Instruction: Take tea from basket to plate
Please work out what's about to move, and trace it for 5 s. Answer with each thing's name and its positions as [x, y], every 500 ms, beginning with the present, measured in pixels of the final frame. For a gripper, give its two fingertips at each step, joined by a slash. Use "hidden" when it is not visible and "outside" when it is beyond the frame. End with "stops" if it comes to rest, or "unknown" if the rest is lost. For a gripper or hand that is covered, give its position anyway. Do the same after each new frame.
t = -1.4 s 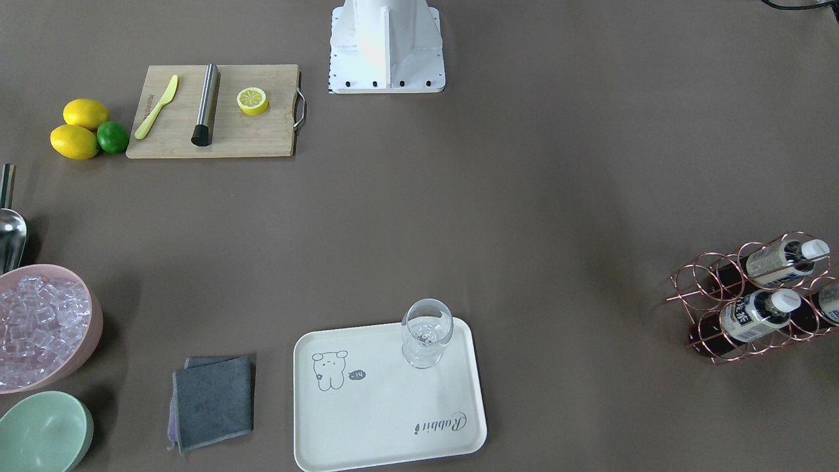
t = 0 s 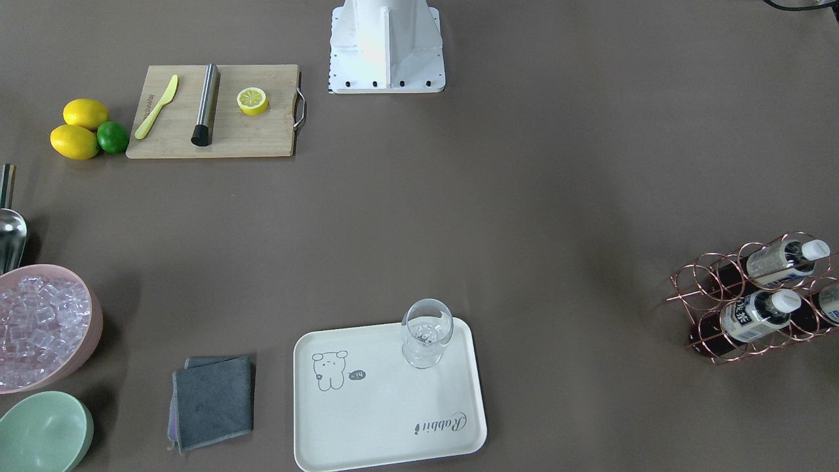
copper wire basket: [760, 299] [763, 285] [766, 272] [768, 257] [750, 205] [741, 187] [708, 179] [637, 164] [594, 157] [552, 150] [502, 145]
tea bottle with white cap: [742, 321] [747, 311] [752, 301] [756, 290] [730, 230] [719, 209] [685, 201] [603, 187] [553, 178] [504, 169] [451, 162]
tea bottle with white cap: [767, 267] [773, 254] [779, 241] [785, 227] [771, 170] [763, 149] [728, 139] [651, 128] [605, 124] [559, 120] [509, 118]
tea bottle with white cap: [827, 307] [829, 298] [831, 288] [832, 278] [820, 233] [814, 216] [786, 204] [713, 184] [666, 177] [618, 170] [564, 168]
robot's left gripper: outside outside outside outside outside outside outside [753, 71]/[762, 85] [634, 67]/[640, 80] [564, 53]/[567, 65] [511, 61]/[511, 72]

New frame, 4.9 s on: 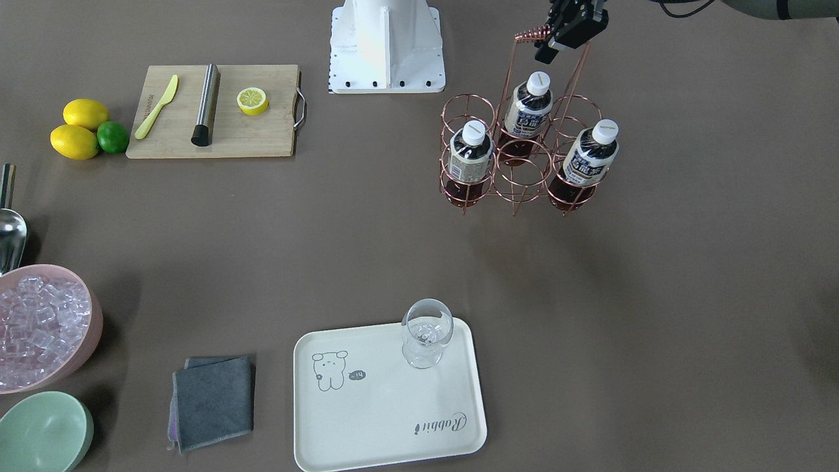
copper wire basket: [520, 146] [454, 144] [445, 151] [441, 158] [417, 173] [397, 176] [386, 175] [389, 177] [391, 179] [392, 183] [392, 189]
tea bottle with white cap: [468, 163] [405, 161] [398, 171] [395, 183] [373, 200] [355, 205] [345, 204] [346, 205] [347, 207] [346, 210] [344, 214]
tea bottle with white cap: [526, 117] [464, 120] [454, 126] [449, 133] [423, 148] [402, 151] [391, 150] [393, 152] [395, 154] [395, 158] [394, 164]
tea bottle with white cap: [583, 165] [512, 175] [505, 178] [504, 180] [479, 193] [459, 194] [448, 192] [450, 194] [452, 196] [451, 200] [450, 205]
robot's left gripper: [524, 53]/[525, 64] [490, 80]/[491, 92] [472, 84]/[474, 97] [452, 103]/[455, 115] [423, 115]/[425, 127] [404, 117]/[406, 129] [401, 115]/[403, 127] [399, 113]/[401, 126] [397, 114]/[399, 126] [391, 117]/[393, 129] [390, 121]/[392, 133]
robot's right gripper: outside outside outside outside [15, 151]/outside [18, 149]/outside [19, 136]/outside [79, 126]/[27, 136] [172, 136]/[123, 146] [245, 153]/[198, 151] [297, 178]/[250, 165]

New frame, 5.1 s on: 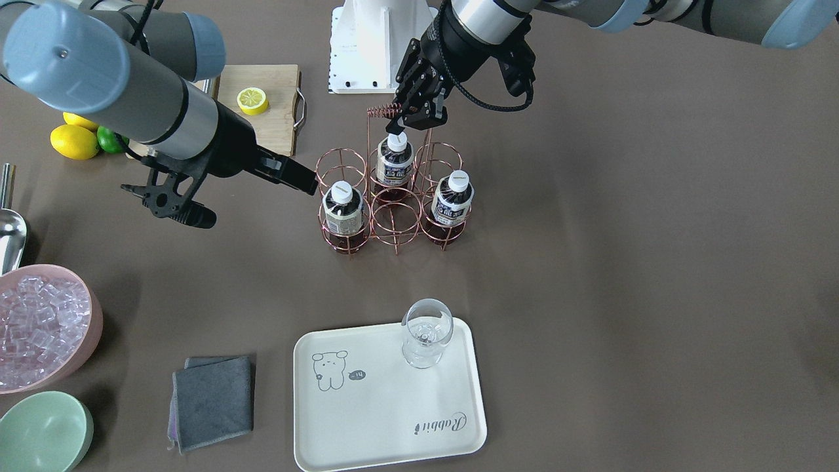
tea bottle with white cap: [343, 215] [343, 215] [343, 215] [343, 215] [343, 215] [342, 210] [340, 202] [336, 188] [327, 179] [311, 186] [296, 210]
robot's right gripper: [315, 189]/[269, 173] [361, 222]/[318, 197] [368, 219]/[327, 195] [360, 209]/[326, 190] [361, 203]/[335, 188] [351, 191]/[336, 183] [342, 168]/[326, 160] [339, 145]/[324, 137] [327, 138]/[311, 129] [297, 131]/[282, 121] [276, 137]/[260, 129]

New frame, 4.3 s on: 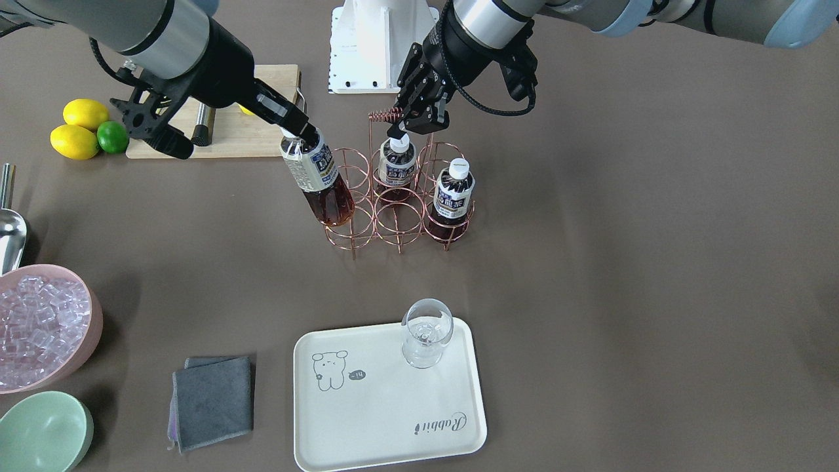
copper wire basket: [395, 191] [389, 190] [384, 189] [382, 187] [389, 185] [441, 183] [514, 182] [568, 198] [622, 214] [674, 230] [708, 251]
tea bottle with white cap: [316, 177] [301, 202] [286, 226] [278, 253] [286, 284] [296, 321] [306, 359] [311, 363] [315, 366] [320, 370] [325, 372]
tea bottle with white cap: [396, 165] [392, 165] [387, 164] [387, 163] [396, 161] [449, 157] [523, 154] [579, 171] [635, 187] [690, 204] [724, 224]
tea bottle with white cap: [451, 199] [448, 203] [445, 207] [446, 210] [457, 209] [511, 206] [586, 203] [641, 225] [696, 246] [748, 268] [777, 289]
robot's left gripper: [391, 125]/[393, 137] [394, 127]/[396, 139] [397, 123]/[399, 135] [404, 110]/[406, 123] [455, 105]/[458, 119] [530, 98]/[534, 113] [616, 103]/[622, 117] [718, 128]/[725, 141] [786, 160]/[792, 172] [833, 183]/outside outside
robot's right gripper: [310, 134]/[294, 125] [281, 131]/[266, 121] [266, 156]/[247, 152] [271, 204]/[248, 204] [286, 268]/[261, 269] [294, 312]/[268, 314] [308, 317]/[283, 321] [309, 322]/[284, 327] [314, 332]/[290, 337] [323, 334]/[299, 339] [330, 333]/[306, 338]

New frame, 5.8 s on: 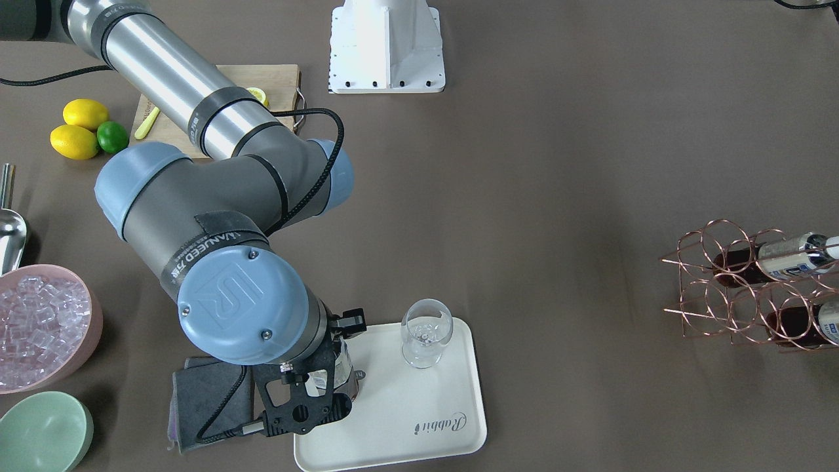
copper wire basket: [763, 285] [762, 308] [761, 331] [756, 336] [752, 338] stops
tea bottle with white cap: [780, 258] [777, 279] [774, 300] [768, 305] [762, 307] [757, 307] [751, 308] stops
tea bottle with white cap: [823, 324] [823, 338] [823, 352] [819, 355] [815, 357] stops
robot's right gripper: [334, 336]/[306, 342] [344, 335]/[299, 345] [350, 331]/[304, 343] [309, 302]/[259, 314] [181, 253]/[122, 262] [28, 197]/outside outside outside outside outside outside

